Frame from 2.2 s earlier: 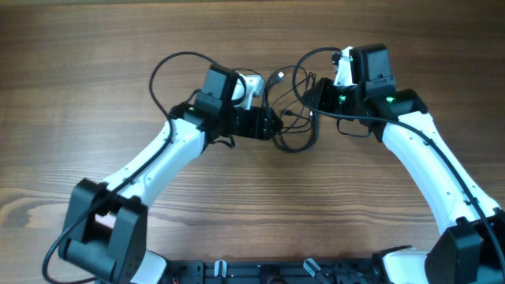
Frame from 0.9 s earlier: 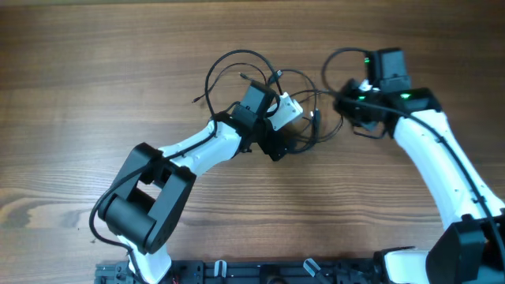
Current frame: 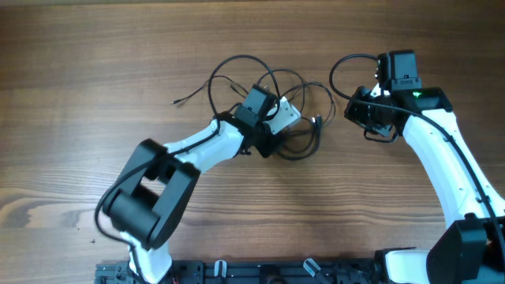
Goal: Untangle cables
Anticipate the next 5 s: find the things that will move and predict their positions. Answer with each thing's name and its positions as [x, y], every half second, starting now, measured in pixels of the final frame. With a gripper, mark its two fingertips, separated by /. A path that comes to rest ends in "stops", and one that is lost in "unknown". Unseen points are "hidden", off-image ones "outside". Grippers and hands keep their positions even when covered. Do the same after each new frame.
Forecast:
thick black cable: [289, 122] [286, 125] [286, 125] [286, 125] [279, 116] [275, 95] [264, 74] [264, 85] [225, 76] [206, 74] [188, 71]
black USB cable: [289, 106] [287, 96] [290, 96] [289, 96] [298, 99] [320, 80] [347, 57] [367, 63] [418, 85] [420, 83] [422, 81]
thin black cable: [238, 98] [249, 90] [255, 89] [256, 88] [246, 86] [225, 87] [208, 88] [211, 88] [170, 83] [146, 83] [122, 83]
robot's left gripper: [281, 137]/[281, 137] [281, 97]/[281, 97] [283, 94]/[283, 94] [287, 98]/[287, 98] [233, 92]/[233, 92] [193, 82]/[193, 82] [184, 83]/[184, 83] [184, 86]/[184, 86] [137, 75]/[137, 74] [95, 74]/[95, 74] [68, 75]/[68, 75]
robot's right gripper: [346, 111]/[357, 117] [328, 103]/[337, 109] [313, 92]/[320, 98] [296, 92]/[298, 93] [333, 111]/[333, 111] [397, 44]/[397, 44] outside outside outside outside outside

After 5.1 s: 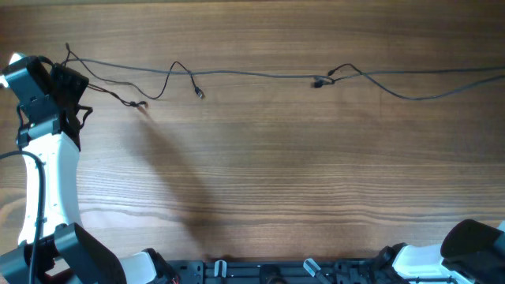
thick black cable: [185, 71] [214, 76] [259, 87] [266, 98] [268, 107] [268, 107] [268, 107] [268, 107] [268, 107] [268, 107] [261, 108]
black USB cable: [422, 80] [427, 79] [407, 79] [343, 98] [299, 126] [298, 126] [298, 126] [298, 126] [298, 126] [298, 126] [290, 122]
thin black cable: [118, 83] [140, 73] [187, 69] [204, 91] [215, 102] stops
robot's left gripper: [68, 76]/[68, 75] [48, 75]/[48, 75] [187, 60]/[191, 58] [197, 79]/[203, 76] [196, 77]/[204, 75] [192, 92]/[200, 90] [192, 92]/[200, 90] [192, 92]/[200, 90] [192, 95]/[200, 92] [192, 95]/[200, 92] [196, 93]/[204, 90]
robot's right gripper: outside outside [454, 9]/[454, 9] [347, 71]/[361, 67] [379, 54]/[406, 55] [359, 83]/[377, 87] [354, 96]/[369, 104] [351, 109]/[361, 116] [350, 111]/[358, 117] [349, 110]/[357, 115] [351, 111]/[351, 111]

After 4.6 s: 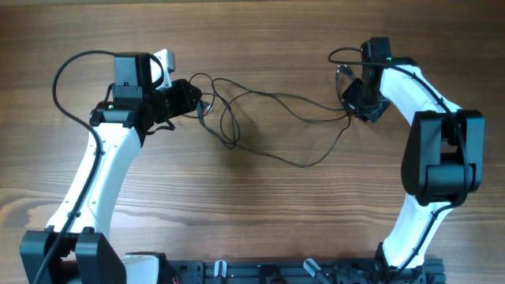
black USB cable: [298, 126] [289, 121] [311, 97] [338, 104] [379, 107] [382, 113] [385, 119] [387, 122] [387, 122] [387, 122] [424, 98]
robot's left gripper: [192, 95]/[200, 92] [200, 91]/[209, 89] [207, 93]/[216, 91] [204, 96]/[213, 94] [203, 97]/[212, 95] [198, 103]/[209, 100] [168, 121]/[204, 110] [165, 122]/[201, 110] stops
robot's right gripper: [350, 110]/[356, 115] [347, 103]/[347, 103] [362, 35]/[363, 35] [443, 67]/[444, 67] [497, 87]/outside [399, 74]/[419, 81] [316, 98]/[335, 98] [301, 99]/[317, 101] [302, 98]/[313, 99] [309, 98]/[309, 98] [451, 16]/[452, 16]

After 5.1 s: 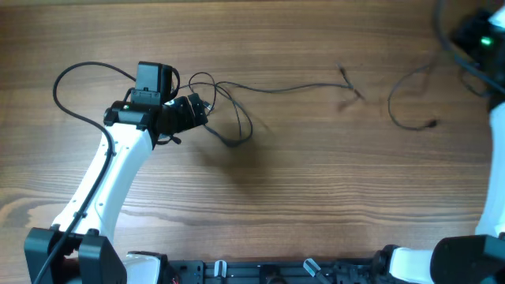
thick black cable: [262, 101] [272, 110] [276, 113] [276, 113] [276, 113] [276, 113] [276, 113] [292, 95] [284, 96] [283, 109] [282, 117]
black USB cable: [430, 95] [454, 120] [450, 124] [446, 125] [446, 125] [446, 125] [446, 125] [450, 101] [442, 96] [426, 101] [414, 104]
thin black cable: [216, 102] [219, 102] [223, 100] [223, 99] [223, 99] [223, 99] [223, 99] [224, 99] [229, 100] stops
robot's right gripper: [471, 23]/[472, 23] outside outside [443, 92]/[461, 106] [432, 104]/[450, 120] [441, 117]/[458, 132] [438, 128]/[440, 130] [483, 52]/[483, 53] [460, 35]/[461, 36] [425, 53]/[427, 54] [429, 38]/[432, 43]

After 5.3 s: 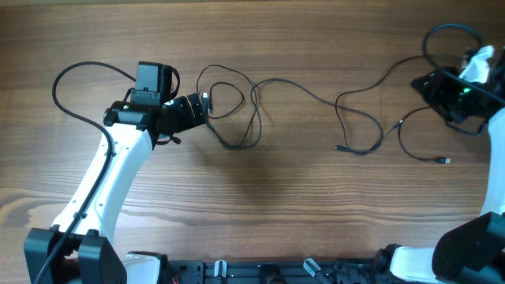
thick black cable: [282, 117] [282, 117] [282, 117] [282, 117] [285, 114] [290, 108] [288, 110] [286, 111] [282, 119] stops
black USB cable: [410, 104] [410, 104] [410, 104] [410, 104] [409, 100] [407, 92] [402, 95] [397, 98] [395, 99] [410, 101] [445, 110]
robot's left gripper: [164, 124]/[200, 112] [164, 124]/[200, 111] [156, 127]/[192, 112] stops
robot's right gripper: [411, 84]/[423, 97] [357, 115]/[378, 116] [334, 133]/[354, 126] [342, 142]/[342, 142] [337, 69]/[337, 69] [392, 56]/[393, 56] [434, 77]/[434, 78] [374, 64]/[374, 64] [393, 88]/[393, 88] [475, 87]/[475, 87] outside

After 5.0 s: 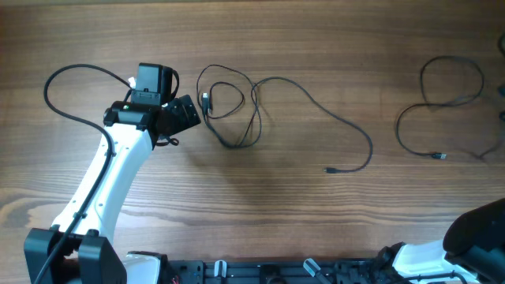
black USB cable: [445, 110] [436, 118] [432, 118] [432, 118] [433, 118] [434, 118] [434, 118] [436, 118] [449, 116] [461, 115] [469, 115]
robot's right gripper: outside [437, 95]/[447, 103] [394, 108]/[397, 110] [392, 118]/[394, 119] [409, 126]/[409, 126] [388, 110]/[389, 110] [392, 112]/[392, 112] [395, 114]/[396, 114] [398, 120]/[399, 120] [447, 140]/[447, 140] [404, 95]/[408, 99]

